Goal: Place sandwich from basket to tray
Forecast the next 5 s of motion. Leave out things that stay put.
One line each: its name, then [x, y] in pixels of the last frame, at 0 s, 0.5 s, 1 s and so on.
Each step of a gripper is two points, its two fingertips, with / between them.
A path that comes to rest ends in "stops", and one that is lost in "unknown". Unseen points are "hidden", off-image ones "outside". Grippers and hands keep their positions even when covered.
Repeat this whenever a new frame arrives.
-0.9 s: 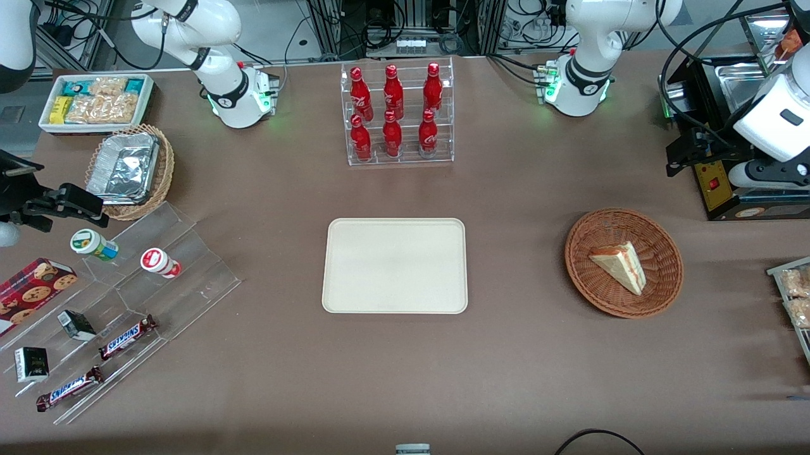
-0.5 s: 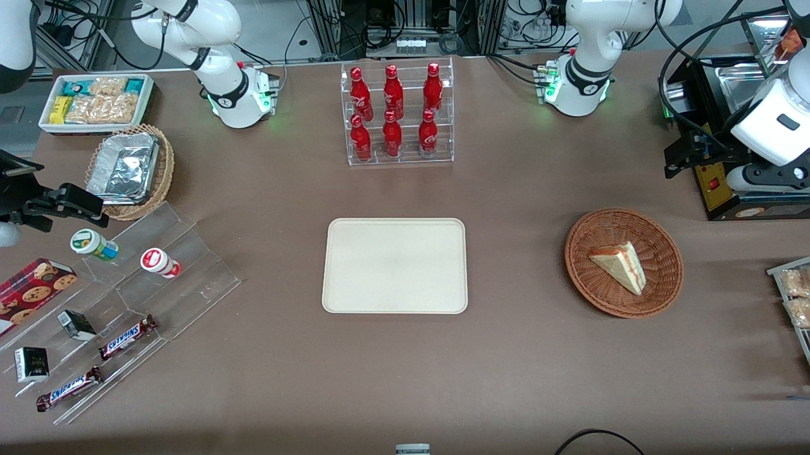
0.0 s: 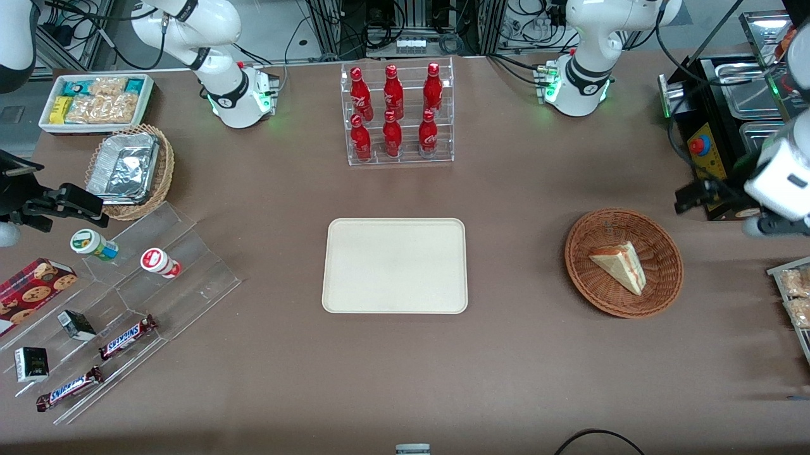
triangular sandwich: [620, 265] [620, 265] [620, 265] [620, 265] [620, 265] [603, 268] [558, 269] [482, 267] [446, 263] [433, 262] [432, 262]
gripper: [679, 209]/[730, 206] [656, 261]/[693, 246] [637, 276]/[661, 252] [619, 276]/[638, 251] [608, 274]/[623, 254] [612, 265]/[619, 257] [546, 267]/[556, 261] [474, 254]/[485, 250] [439, 254]/[450, 253] [427, 257]/[439, 256] [419, 258]/[444, 256]

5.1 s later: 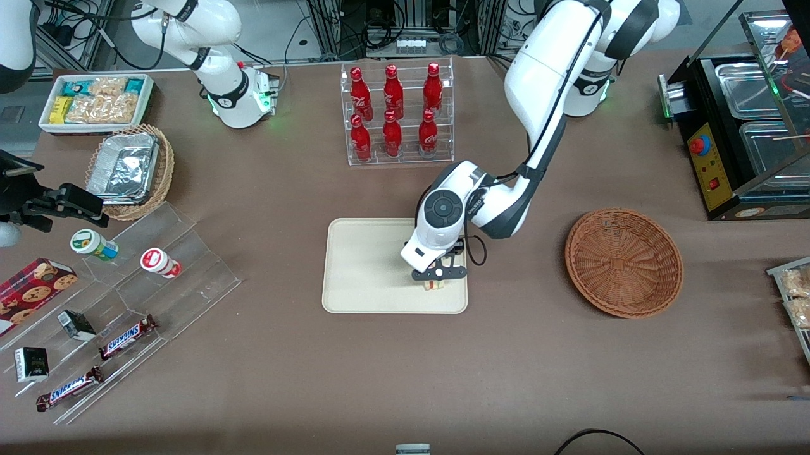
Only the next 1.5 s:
gripper: [419, 258]/[444, 256] [446, 250]/[484, 244] [558, 252]/[599, 241] [638, 221]/[684, 210]

